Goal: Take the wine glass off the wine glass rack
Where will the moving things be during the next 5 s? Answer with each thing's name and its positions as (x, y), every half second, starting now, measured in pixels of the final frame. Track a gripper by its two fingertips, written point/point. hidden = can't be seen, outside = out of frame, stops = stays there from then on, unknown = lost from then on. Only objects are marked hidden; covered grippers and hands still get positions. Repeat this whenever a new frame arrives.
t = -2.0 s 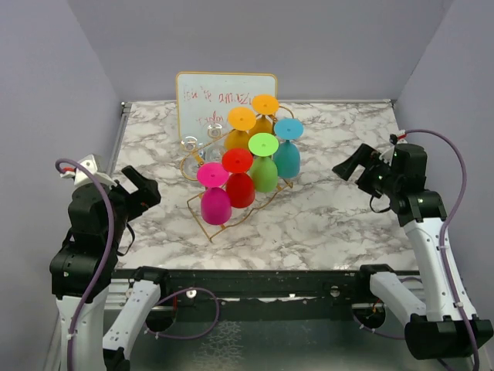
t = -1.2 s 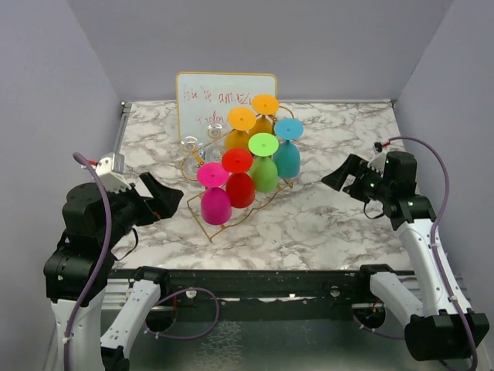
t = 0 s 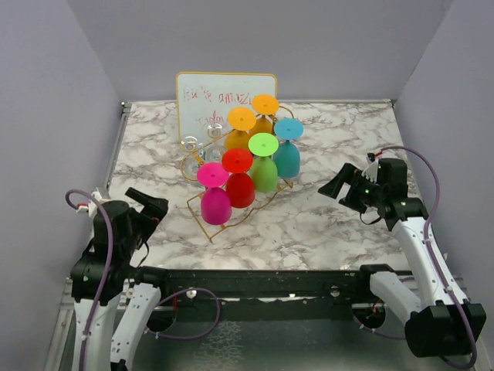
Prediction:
pink wine glass: (215, 195) (215, 195) (215, 195) (215, 195) (218, 193) (230, 186) (235, 179) stops
red wine glass: (239, 179) (239, 179) (239, 179) (239, 179) (243, 178) (253, 170) (258, 165) stops
gold wire glass rack: (235, 175) (235, 175) (235, 175) (235, 175) (239, 172) (249, 166) (254, 161) stops
robot's left gripper: (148, 223)/(165, 200) (167, 249)/(182, 224) (182, 250)/(193, 227) (194, 236)/(200, 220) (205, 229)/(210, 216) (213, 222)/(219, 209) (217, 216)/(223, 203) (215, 217)/(223, 201) (200, 231)/(210, 213) (177, 206)/(194, 190) (168, 196)/(191, 183)
robot's right gripper: (321, 190)/(339, 200) (322, 193)/(341, 204) (322, 196)/(341, 207) (322, 196)/(341, 208) (319, 198)/(338, 210) (306, 202)/(320, 216) (299, 189)/(310, 204) (297, 178)/(309, 193) (313, 188)/(326, 204) (315, 177)/(322, 185) (251, 198)/(263, 200)

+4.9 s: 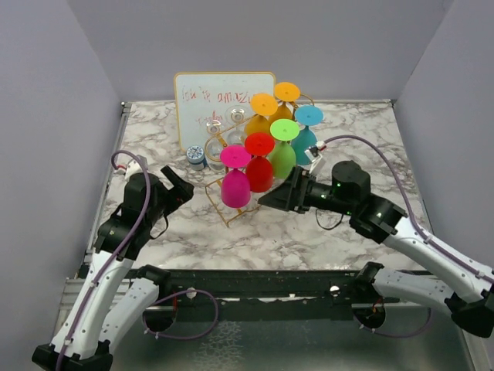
pink wine glass: (235, 178) (235, 178) (236, 178) (240, 179) (240, 179) (241, 179) (242, 179) (241, 176) (239, 172) (239, 169) (242, 176)
robot's left gripper: (170, 200)/(191, 185) (171, 185)/(195, 174) (174, 185)/(198, 176) (174, 185)/(199, 176) (175, 185)/(199, 176) (175, 185)/(199, 176) (174, 186)/(198, 176) (175, 186)/(199, 176) (175, 187)/(199, 177) (177, 188)/(201, 178) (179, 188)/(203, 180)
robot's right gripper: (260, 198)/(271, 200) (240, 168)/(249, 173) (239, 158)/(245, 162) (242, 157)/(245, 160) (243, 159)/(245, 162) (244, 160)/(245, 162) (245, 159)/(247, 162) (243, 160)/(244, 162) (245, 160)/(245, 160) (251, 160)/(251, 160) (255, 167)/(255, 167)

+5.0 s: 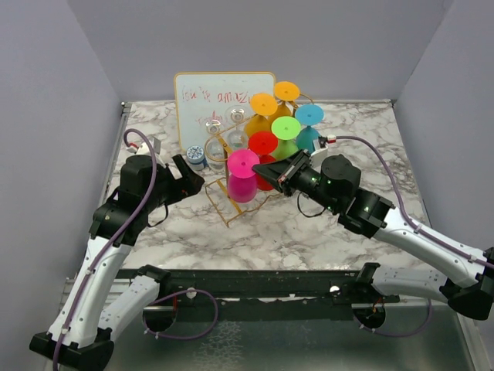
pink wine glass: (242, 176) (254, 189) (266, 203) (276, 214) (269, 228) (262, 231) (260, 232) (258, 232) (255, 234) (252, 237) (251, 233)
robot's left gripper: (179, 188)/(203, 179) (180, 187)/(205, 180) (189, 196)/(212, 193) (212, 216)/(226, 217) (219, 218)/(230, 219) (237, 220)/(245, 223) (250, 227)/(257, 230) (254, 227)/(254, 228) (254, 230)/(254, 230) (254, 233)/(254, 233) (250, 240)/(250, 240)
robot's right gripper: (255, 167)/(255, 167) (260, 172)/(260, 172) (267, 196)/(267, 196) (282, 212)/(282, 212) (276, 227)/(276, 227) (269, 230)/(269, 230) (268, 231)/(268, 231) (268, 232)/(268, 232) (268, 234)/(268, 234) (268, 233)/(272, 230) (278, 215)/(291, 215)

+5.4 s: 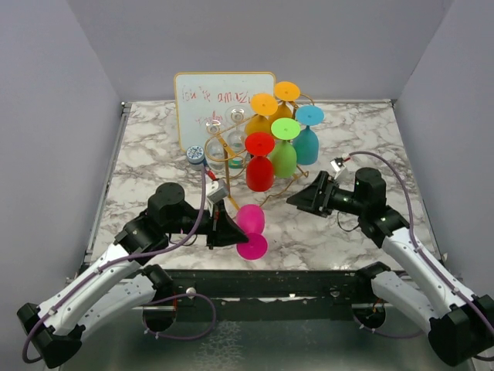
pink wine glass: (251, 229) (260, 231) (267, 233) (273, 234) (278, 235) (281, 234) (285, 233) (289, 234) (292, 236) (292, 235) (290, 231)
robot's left gripper: (249, 239)/(249, 239) (251, 248)/(251, 248) (251, 249)/(251, 249) (253, 252)/(253, 252) (255, 253)/(255, 253) (256, 253)/(255, 254) (257, 254)/(257, 254) (257, 256)/(256, 257) (258, 255)/(258, 256) (259, 255)/(258, 258) (263, 242)/(251, 272)
robot's right gripper: (288, 200)/(297, 206) (290, 209)/(292, 208) (296, 214)/(292, 212) (298, 214)/(293, 213) (300, 212)/(295, 213) (301, 211)/(298, 212) (303, 211)/(300, 211) (306, 216)/(305, 216) (309, 223)/(306, 221) (307, 223)/(307, 223) (301, 214)/(301, 214)

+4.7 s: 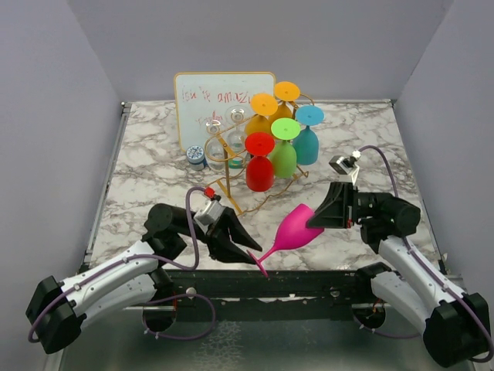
pink wine glass: (291, 234) (289, 229) (305, 214) (340, 194) (343, 179) (340, 165) (337, 152) (336, 151) stops
robot's left gripper: (262, 249)/(257, 260) (262, 239)/(254, 268) (254, 228)/(257, 255) (238, 214)/(252, 236) (219, 207)/(239, 225) (210, 204)/(232, 219) (211, 204)/(233, 219) (210, 203)/(233, 218) (211, 204)/(234, 219) (208, 204)/(232, 217) (207, 204)/(231, 216)
robot's right gripper: (306, 222)/(306, 222) (299, 217)/(299, 217) (307, 205)/(307, 205) (337, 182)/(337, 182) (339, 165)/(340, 165) (336, 147)/(337, 147) (330, 138)/(331, 138) (326, 139)/(332, 139) (325, 134)/(336, 134) (339, 130)/(355, 133) (343, 143)/(364, 152)

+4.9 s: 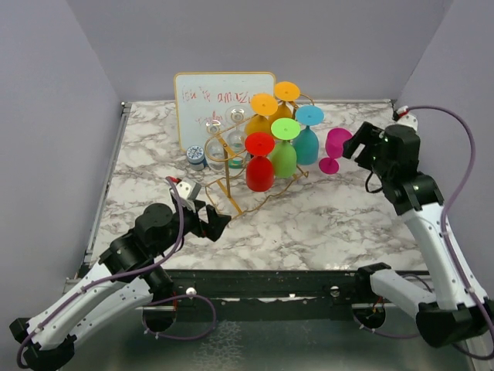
robot's right gripper: (346, 143)/(369, 152) (309, 159)/(315, 163) (274, 162)/(279, 166) (272, 144)/(277, 148) (269, 144)/(272, 148) (270, 144)/(272, 145) (271, 143)/(271, 145) (270, 145)/(271, 146) (273, 147)/(273, 147) (276, 147)/(276, 147) (278, 152)/(278, 152)

